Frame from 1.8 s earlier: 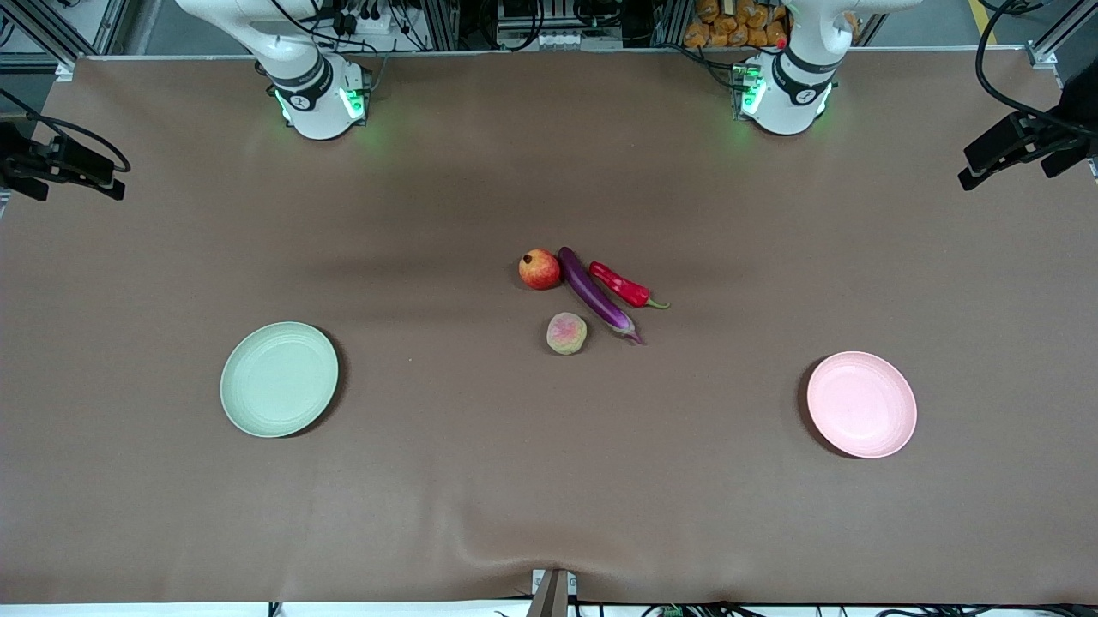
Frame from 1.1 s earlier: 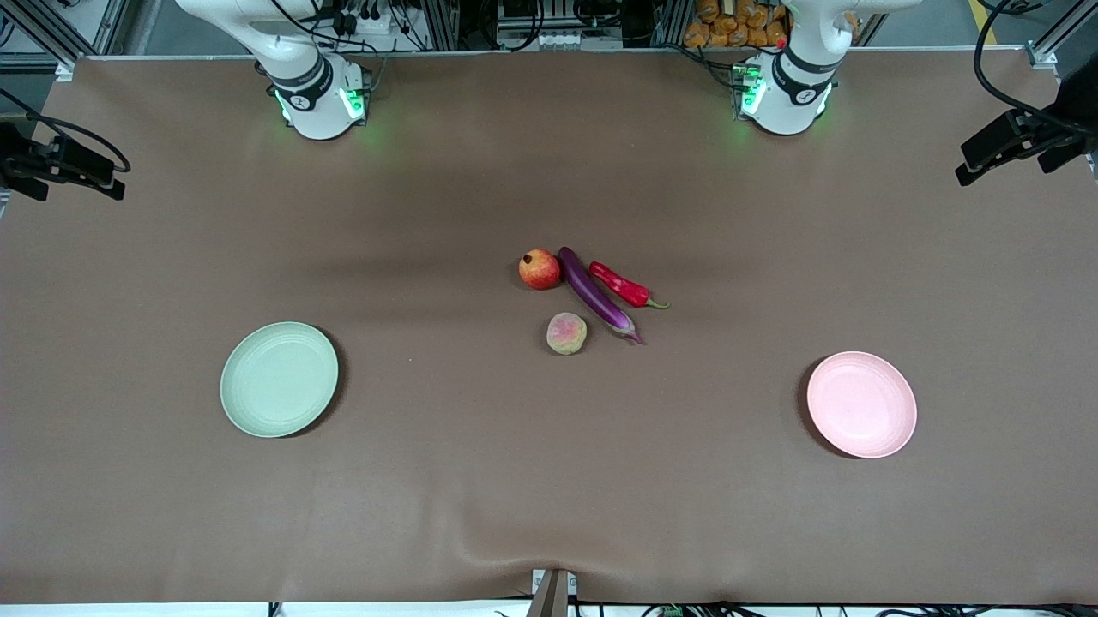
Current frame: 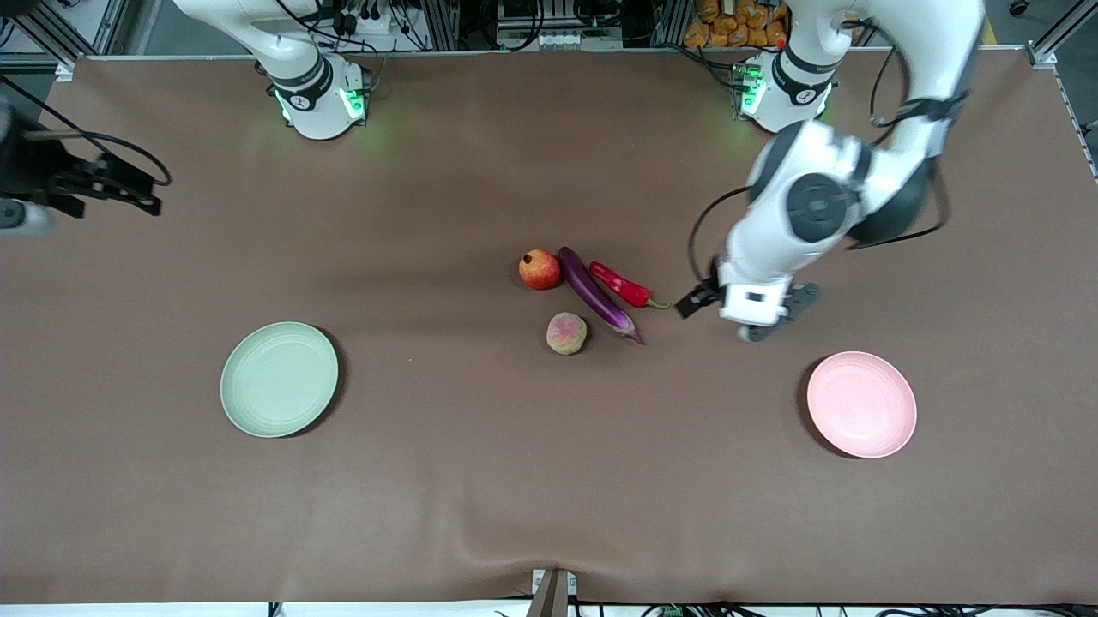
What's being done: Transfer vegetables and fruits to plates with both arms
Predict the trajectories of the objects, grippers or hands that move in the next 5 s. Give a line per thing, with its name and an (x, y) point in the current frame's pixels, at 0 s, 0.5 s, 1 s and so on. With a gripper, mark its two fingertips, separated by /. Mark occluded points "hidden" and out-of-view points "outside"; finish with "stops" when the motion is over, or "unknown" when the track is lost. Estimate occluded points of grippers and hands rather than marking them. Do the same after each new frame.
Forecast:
red chili pepper: (624, 286) (627, 287) (654, 299) (680, 311) (710, 323) (825, 377) (877, 415) (882, 427) stops
robot's left gripper: (687, 308)/(727, 279) (632, 302)/(656, 266) (620, 305)/(641, 270) (625, 300)/(633, 286) (711, 341)/(724, 327) (854, 398)/(868, 385) (880, 437)/(891, 423) (886, 447)/(896, 433) (885, 446)/(895, 432) (874, 453)/(899, 421) (832, 446)/(865, 414)
robot's right gripper: (88, 212)/(158, 209) (168, 237)/(232, 228) (177, 251)/(239, 242) (275, 308)/(326, 298) (376, 306)/(425, 287) (441, 288)/(486, 269) (496, 271)/(539, 257) (506, 283)/(549, 271) (517, 274)/(559, 264) (528, 267)/(570, 257) (534, 265)/(572, 256)

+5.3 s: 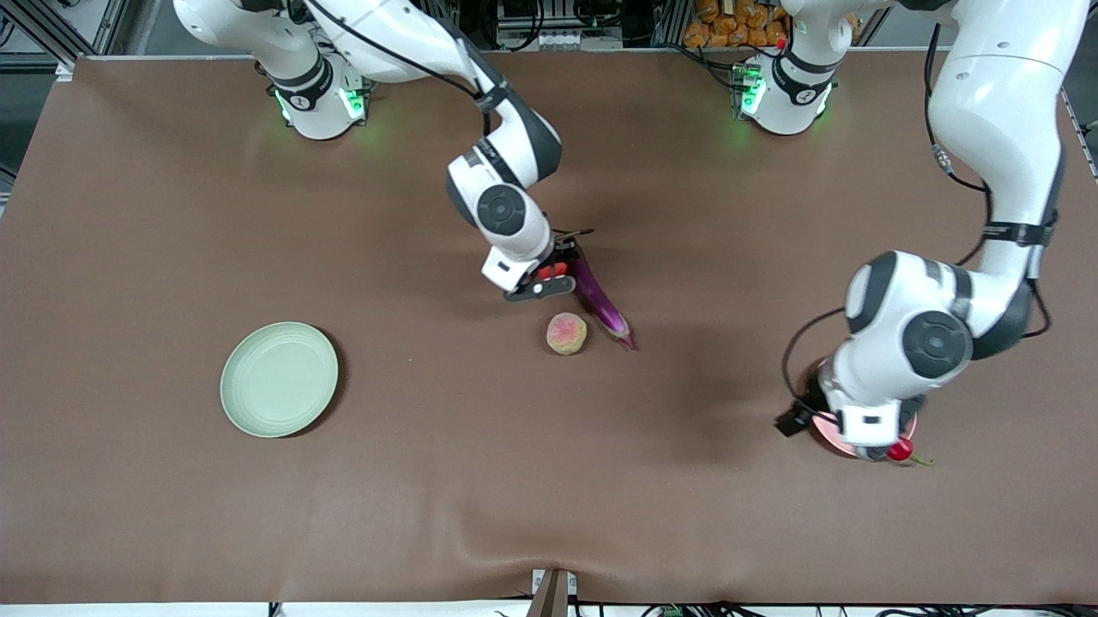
red pomegranate: (549, 269) (448, 307) (320, 348) (247, 378) (235, 395) (240, 399) stops
purple eggplant: (597, 295) (597, 295) (597, 295) (597, 295) (599, 295) (602, 296) (639, 305) (710, 322) (823, 347) (869, 367) (887, 383)
robot's left gripper: (785, 423)/(816, 386) (693, 387)/(720, 347) (623, 350)/(645, 312) (596, 319)/(620, 285) (595, 306)/(615, 280) (594, 303)/(606, 289) (616, 319)/(626, 306) (697, 333)/(710, 320) (821, 365)/(835, 353) (905, 385)/(916, 373) (901, 413)/(905, 398)
robot's right gripper: (528, 268)/(565, 260) (435, 301)/(475, 298) (287, 354)/(323, 348) (218, 386)/(255, 377) (214, 396)/(256, 385) (237, 398)/(281, 386) (318, 385)/(364, 384) (416, 365)/(460, 375) (509, 342)/(550, 355) (534, 330)/(577, 337) (550, 338)/(584, 343)

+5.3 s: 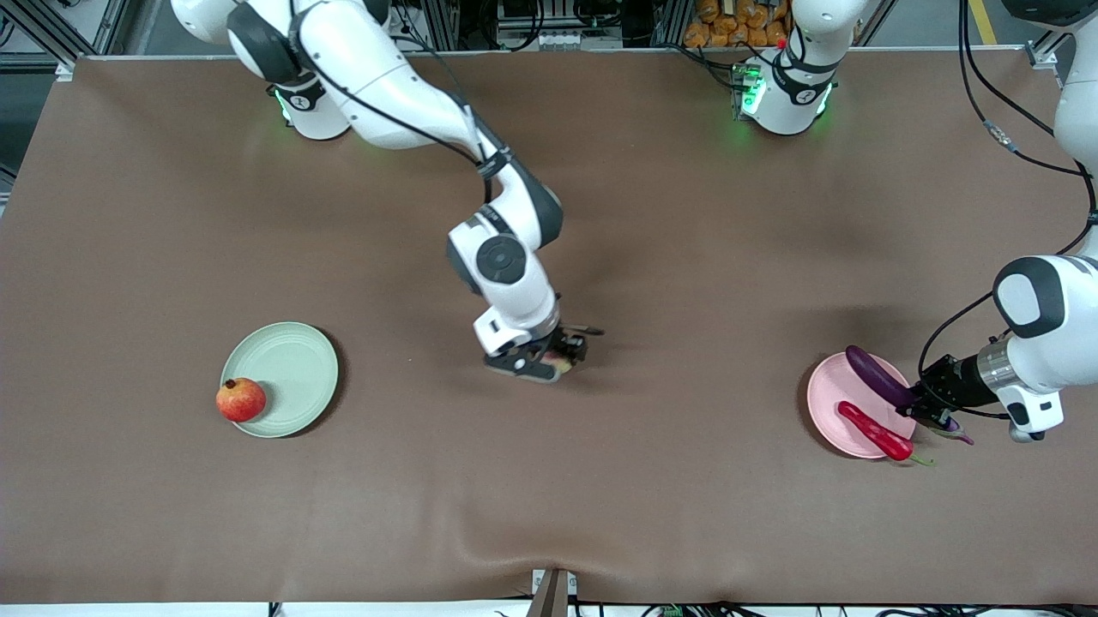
pink-green peach: (558, 353) (431, 374) (309, 382) (295, 393) stops
purple eggplant: (897, 392) (878, 395) (866, 405) stops
robot's left gripper: (902, 413)/(905, 398) (880, 415)/(885, 400) (882, 430)/(893, 392) (908, 434)/(924, 392) (926, 418)/(962, 386) (961, 377)/(1014, 353) (953, 331)/(1017, 314) (943, 286)/(1010, 270) (921, 238)/(984, 219) (913, 191)/(977, 172) (926, 183)/(998, 168)
robot's right gripper: (539, 353)/(573, 360) (418, 372)/(455, 381) (290, 386)/(327, 386) (259, 394)/(294, 392) (246, 399)/(292, 396) (153, 347)/(208, 343) (63, 230)/(131, 233) (63, 231)/(131, 235) (64, 211)/(132, 214) (64, 203)/(131, 207) (51, 202)/(119, 206)

